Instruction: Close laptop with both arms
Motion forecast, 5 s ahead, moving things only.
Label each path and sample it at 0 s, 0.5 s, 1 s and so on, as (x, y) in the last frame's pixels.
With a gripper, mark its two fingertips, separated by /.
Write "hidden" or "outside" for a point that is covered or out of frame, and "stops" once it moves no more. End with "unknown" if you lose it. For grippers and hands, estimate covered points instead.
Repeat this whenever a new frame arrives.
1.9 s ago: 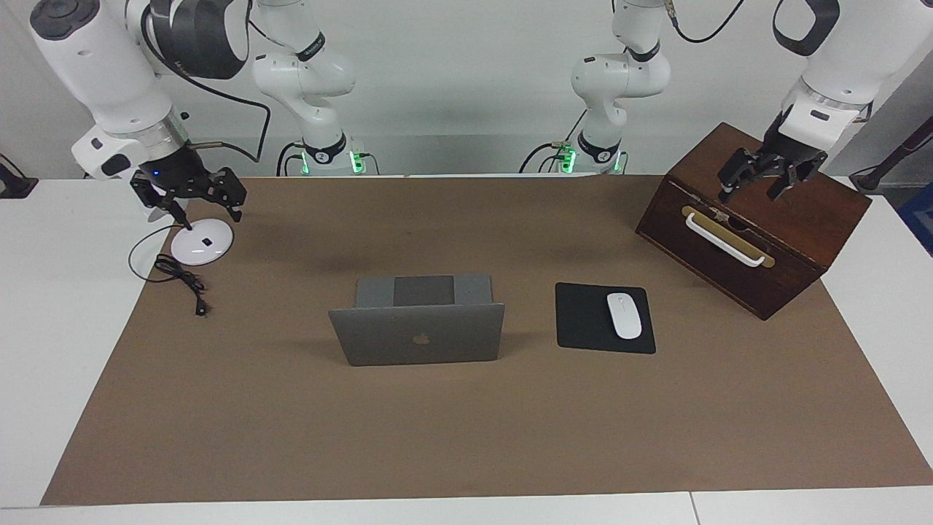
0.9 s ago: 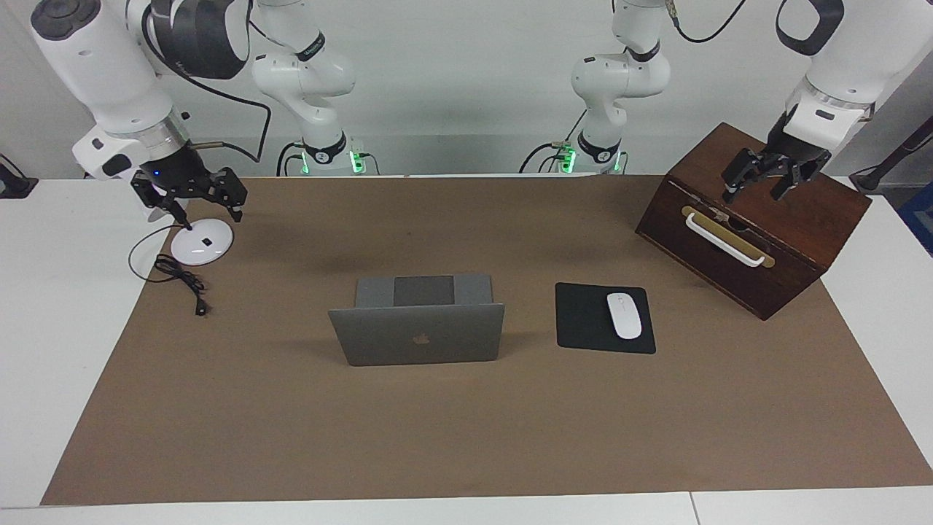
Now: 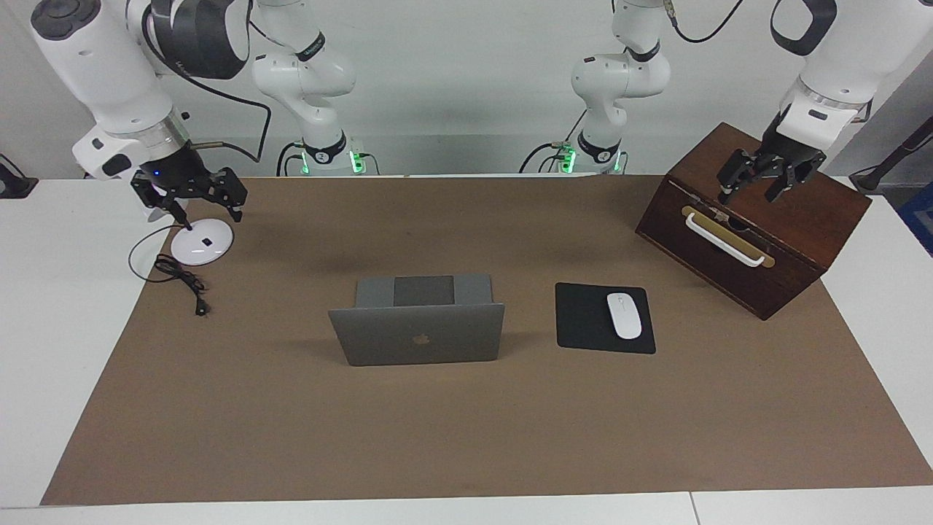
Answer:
robot's left gripper: (726, 200)/(769, 197) (751, 208)/(755, 208) (758, 223)/(758, 222) (725, 245)/(726, 245) (653, 249)/(654, 249) (590, 257)/(591, 257) (542, 269)/(543, 269) (513, 274)/(513, 274) (487, 276)/(487, 277) (479, 285)/(480, 285) (482, 287)/(483, 287)
robot's right gripper: (185, 220)/(237, 219) (193, 226)/(229, 224) (208, 231)/(209, 231) (200, 240)/(201, 240) (183, 280)/(184, 280) (266, 317)/(267, 317) (366, 298)/(367, 298) (390, 302)/(391, 302) (390, 309)/(391, 309) (412, 310)/(413, 310) (398, 321)/(398, 321)

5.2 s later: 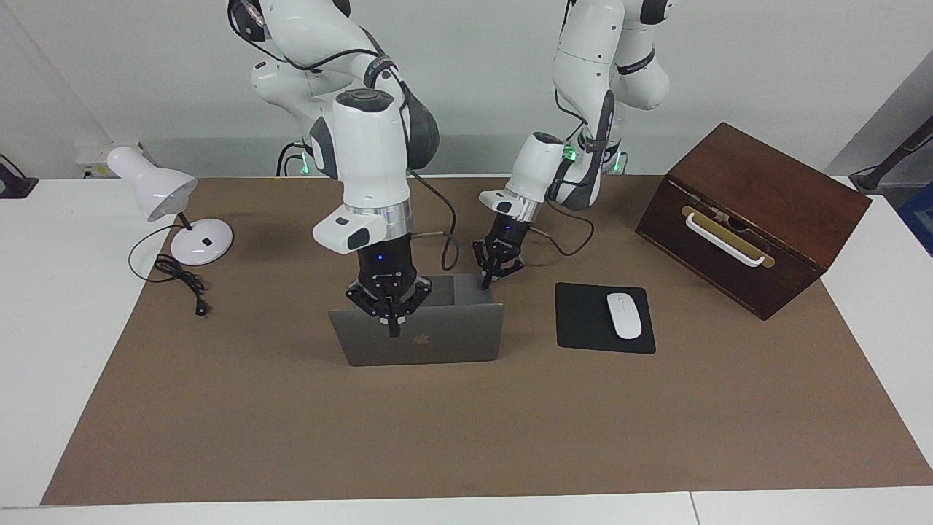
robot's right gripper: (395, 334)/(395, 334) (402, 341)/(403, 341) (410, 335)/(410, 335) (409, 330)/(410, 330) (409, 319)/(409, 319) (412, 306)/(412, 306) (413, 299)/(414, 299) (415, 291)/(416, 291) stops

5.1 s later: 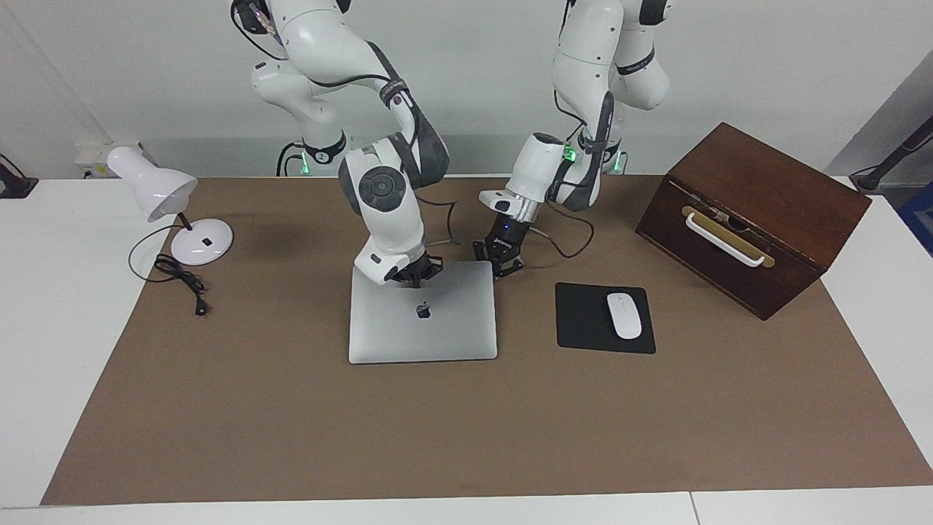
robot's left gripper: (484, 289)/(485, 289) (484, 289)/(485, 289) (484, 289)/(485, 289) (485, 289)/(485, 289) (492, 293)/(492, 294) (497, 296)/(498, 296) (503, 271)/(503, 271) (518, 249)/(519, 249) (559, 215)/(559, 215) (616, 195)/(617, 195) (691, 184)/(694, 185)
robot's right gripper: (417, 285)/(417, 285) (417, 285)/(417, 285) (416, 283)/(416, 283) (413, 278)/(414, 278) (362, 285)/(363, 285) (274, 273)/(294, 271) (189, 258)/(251, 252) (162, 228)/(225, 224) (181, 185)/(238, 182) (168, 177)/(219, 179) (174, 177)/(226, 180)

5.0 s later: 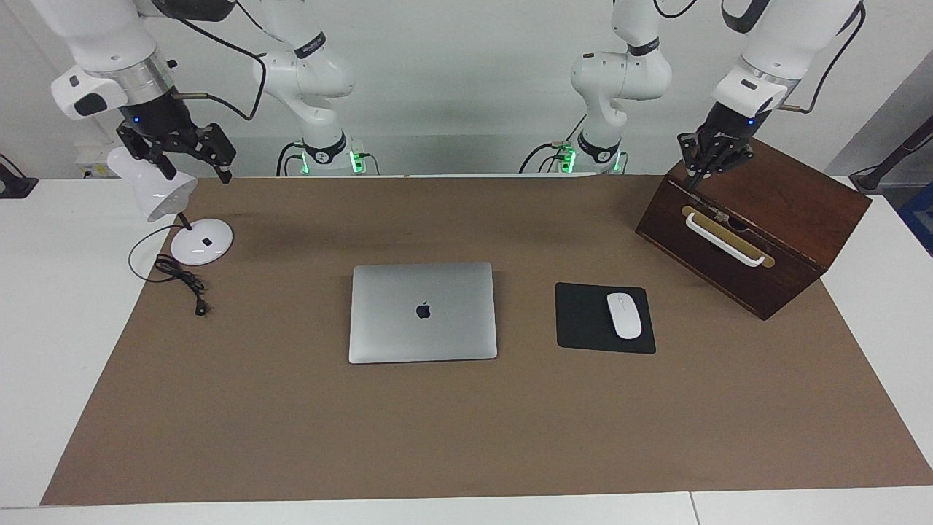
robot's left gripper: (690, 184)/(692, 185) (721, 177)/(757, 178) (733, 191)/(778, 191) (732, 209)/(777, 209) (732, 209)/(778, 208) (734, 204)/(780, 203) (733, 206)/(779, 203) (730, 202)/(775, 198) stops
robot's right gripper: (174, 177)/(226, 180) (163, 185)/(214, 190) (169, 192)/(220, 196) (175, 193)/(226, 196) (172, 202)/(224, 204) stops

